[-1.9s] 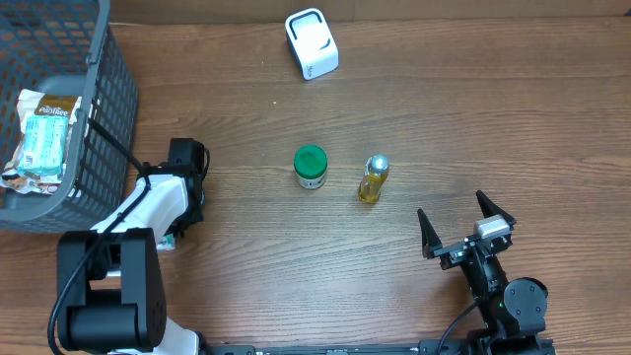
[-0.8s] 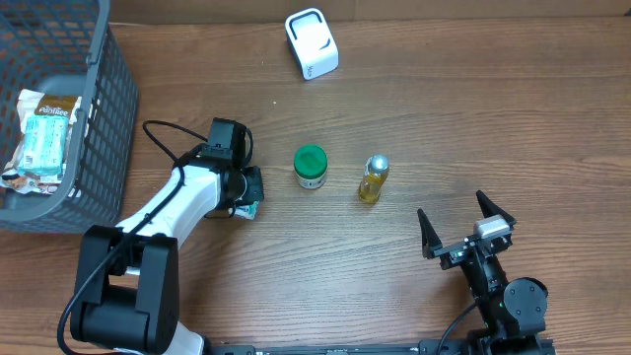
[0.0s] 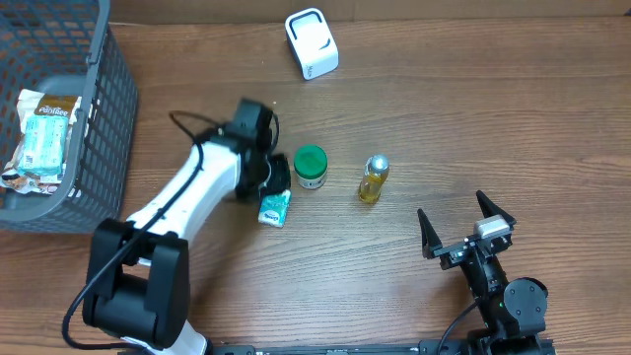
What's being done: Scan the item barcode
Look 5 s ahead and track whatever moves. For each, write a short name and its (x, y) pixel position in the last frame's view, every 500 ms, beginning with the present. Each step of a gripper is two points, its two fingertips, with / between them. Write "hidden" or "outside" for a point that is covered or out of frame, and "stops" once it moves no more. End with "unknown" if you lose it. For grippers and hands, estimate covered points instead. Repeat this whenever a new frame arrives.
long mint-green packet: (43, 144) hidden hidden (43, 144) (43, 144) (44, 144) (46, 144) (48, 143) (42, 131) (5, 77) hidden
brown and white snack pouch: (41, 142) hidden hidden (41, 142) (41, 142) (42, 142) (45, 143) (48, 144) (50, 142) (56, 129) (54, 129)
robot's left gripper: (280, 188)/(282, 188) (161, 75)/(204, 75) outside/(67, 26) outside/(32, 85) (30, 142)/(81, 135) (27, 154)/(78, 146) (23, 151)/(74, 144) (33, 161)/(83, 154) (47, 158)/(60, 156) outside/(6, 82) outside/(6, 54)

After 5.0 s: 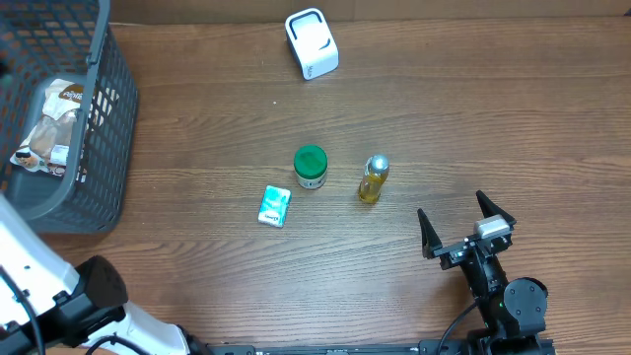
long mint-green packet: hidden (196, 79) (249, 146) (292, 200) stops
brown and white snack pouch: (54, 129) (54, 129) (54, 129) (54, 129) (54, 129) (54, 129) (54, 129) (57, 127) (47, 113) (30, 66) (139, 98)
robot's left gripper: outside/(6, 54) (204, 100)/(215, 98) (280, 178)/(292, 178) (273, 190)/(304, 187) (185, 99)/(223, 90) (9, 85)/(71, 60) (33, 134)/(83, 117) (72, 150)/(88, 146) (72, 137)/(72, 137) outside (141, 90)/(141, 89)

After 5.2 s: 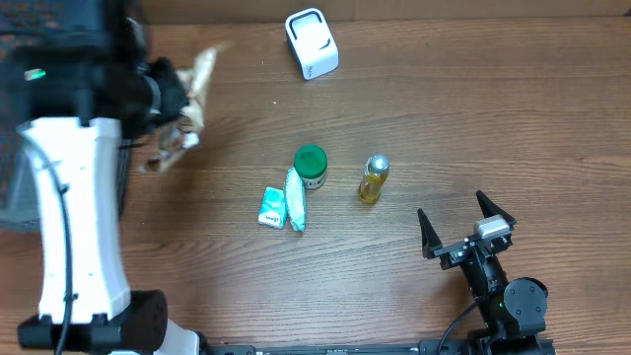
brown and white snack pouch: (183, 110) (197, 136) (210, 161) (217, 178) (216, 181) stops
robot's left gripper: (180, 112)/(180, 112) (212, 152)/(212, 152) (213, 171)/(213, 171) (206, 179)/(235, 165) (191, 138)/(241, 129) stops
robot's right gripper: (425, 211)/(476, 193) (425, 211)/(476, 193) (425, 211)/(476, 193) (425, 211)/(476, 193) (425, 211)/(476, 193) (425, 211)/(476, 193) (425, 211)/(476, 193) (425, 211)/(476, 193) (425, 211)/(476, 193) (424, 213)/(474, 198) (452, 221)/(511, 204)

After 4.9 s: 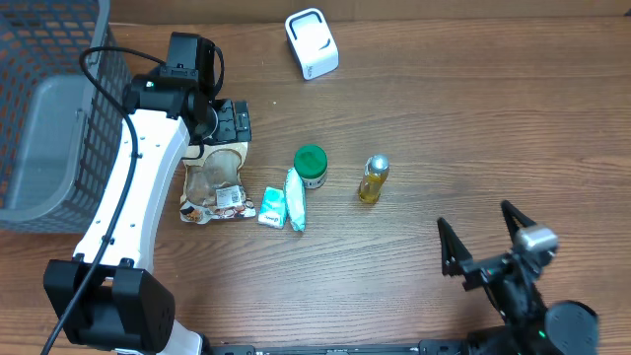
robot's right gripper: (446, 221)/(503, 204) (452, 214)/(510, 194) (406, 180)/(452, 176) (384, 157)/(428, 172) (369, 156)/(417, 168) (365, 162)/(411, 171) (361, 161)/(398, 168) (367, 164)/(390, 168) (376, 166)/(394, 170) (373, 169)/(403, 174) (376, 170)/(400, 174)

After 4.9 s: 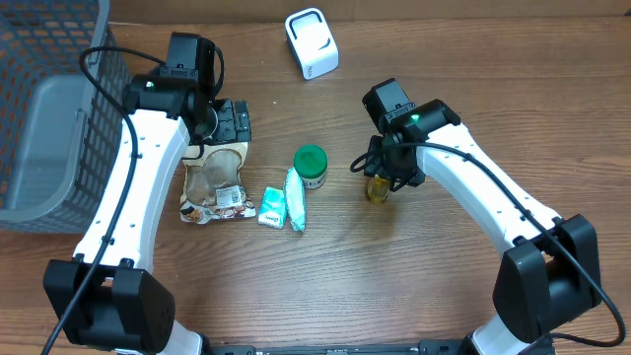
yellow bottle with silver cap: (380, 180) (380, 180) (379, 180) (378, 180) (370, 184) (347, 206) (338, 221) (336, 231) (335, 234) (334, 233) (341, 214)
robot's right gripper: (376, 170)/(400, 174) (373, 169)/(404, 175) (378, 170)/(398, 174) (377, 171)/(393, 174) (371, 170)/(388, 171) (356, 190)/(366, 189) (351, 202)/(357, 201) (351, 208)/(355, 208) (352, 213)/(355, 212) (351, 211)/(353, 210) (353, 196)/(358, 192)

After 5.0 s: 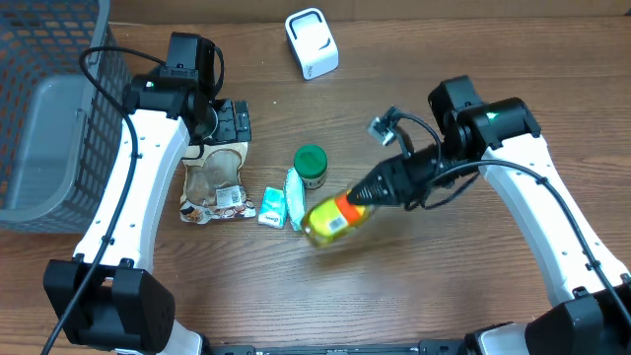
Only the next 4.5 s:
yellow bottle with silver cap: (341, 214) (368, 119) (368, 40) hidden (322, 9) (327, 17) (326, 15) (327, 16) (331, 20) hidden
robot's right gripper: (353, 196)/(358, 192) (379, 103)/(394, 102) (380, 31)/(399, 29) (357, 23)/(373, 19) (310, 34)/(321, 24) (317, 34)/(326, 25) (314, 29)/(323, 20) (319, 35)/(329, 27) (328, 35)/(338, 27) (387, 57)/(402, 52)

